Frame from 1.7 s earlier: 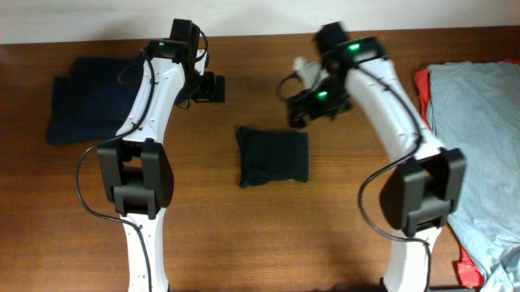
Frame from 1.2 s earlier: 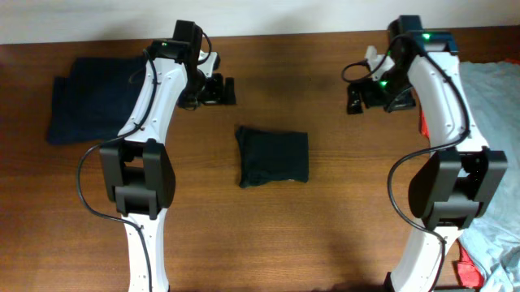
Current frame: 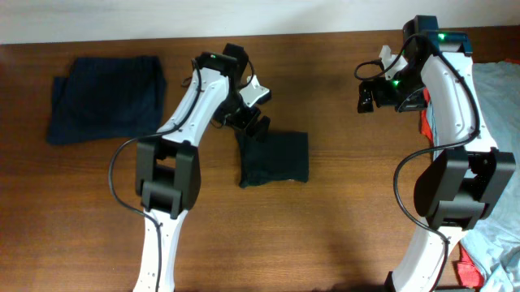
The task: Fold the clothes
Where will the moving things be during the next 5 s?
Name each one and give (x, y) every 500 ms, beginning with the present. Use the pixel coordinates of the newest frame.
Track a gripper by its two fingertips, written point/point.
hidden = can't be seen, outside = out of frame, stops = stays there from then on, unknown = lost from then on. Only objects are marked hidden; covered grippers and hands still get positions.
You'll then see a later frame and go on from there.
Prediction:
folded dark green garment: (272, 156) (271, 155) (270, 154) (267, 140) (260, 109) (240, 75) (196, 47) (133, 54) (119, 48) (117, 51) (102, 71)
robot's left gripper: (237, 126)/(264, 139) (237, 130)/(264, 143) (256, 143)/(256, 143) (256, 118)/(258, 119) (251, 99)/(253, 101) (234, 57)/(237, 58) (169, 27)/(172, 26) (92, 42)/(94, 39) (112, 43)/(113, 40) (104, 45)/(105, 43) (101, 78)/(102, 75)

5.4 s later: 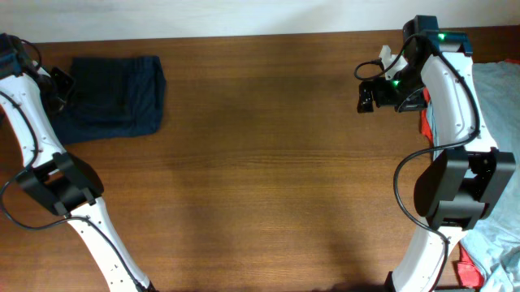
robot's left gripper: (81, 104)/(83, 101) (66, 122)/(86, 98) (73, 69)/(73, 69) (106, 91)/(106, 91) (126, 110)/(126, 110) (103, 74)/(103, 74) (94, 58)/(94, 58) (100, 79)/(100, 79) (89, 66)/(89, 66) (92, 72)/(92, 72) (91, 49)/(91, 49)

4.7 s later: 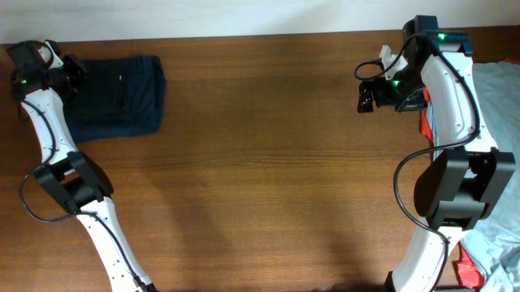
robot's left gripper: (93, 70)/(93, 70) (94, 7)/(94, 6) (145, 11)/outside (160, 11)/outside stops
robot's right gripper: (359, 110)/(394, 108) (359, 110)/(394, 108) (359, 110)/(394, 108) (359, 110)/(394, 108) (359, 110)/(394, 108) (359, 110)/(394, 108) (364, 98)/(402, 95) (397, 90)/(451, 80) (425, 201)/(498, 168) (402, 228)/(466, 198) (360, 186)/(412, 163)

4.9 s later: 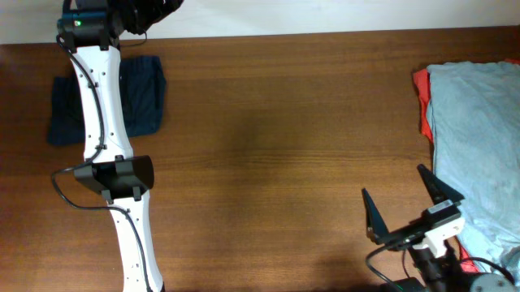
robot's left gripper: (160, 11)/outside (160, 11)/outside (160, 11)/outside (160, 11)/outside (160, 11)/outside (160, 11)/outside outside outside (142, 126)/(176, 104) (134, 178)/(169, 156) (141, 199)/(173, 179)
robot's right gripper: (364, 187)/(416, 163) (349, 181)/(396, 162) (347, 181)/(389, 167) (346, 184)/(387, 172) stops

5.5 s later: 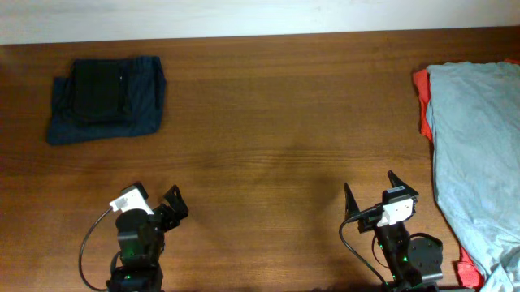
robot's left gripper: (142, 207)/(174, 189) (140, 207)/(171, 190) (129, 201)/(167, 189) (134, 187)/(178, 186) stops
robot's right gripper: (347, 184)/(388, 172) (347, 184)/(388, 172) (347, 184)/(388, 172) (347, 184)/(388, 172) (347, 184)/(388, 172) (347, 184)/(388, 172) (347, 184)/(389, 172) (358, 180)/(400, 172) stops

